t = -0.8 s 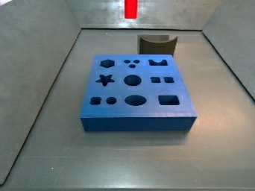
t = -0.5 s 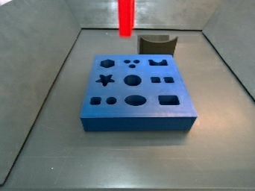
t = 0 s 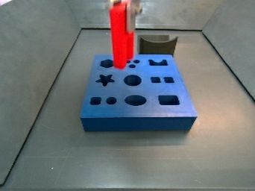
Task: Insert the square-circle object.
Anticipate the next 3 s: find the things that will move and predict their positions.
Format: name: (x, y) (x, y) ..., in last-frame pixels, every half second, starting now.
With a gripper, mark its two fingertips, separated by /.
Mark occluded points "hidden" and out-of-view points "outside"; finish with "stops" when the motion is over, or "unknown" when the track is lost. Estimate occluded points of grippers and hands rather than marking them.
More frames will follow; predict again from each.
red square-circle peg: (122, 34) (117, 44) (112, 53) (108, 62) (99, 72) (100, 82) (96, 93)
robot gripper: (131, 30)/(115, 28) (123, 41)/(112, 38) (115, 52)/(110, 48) (107, 63)/(108, 58) (97, 73)/(99, 68) (97, 84)/(99, 79) (93, 97)/(95, 91)

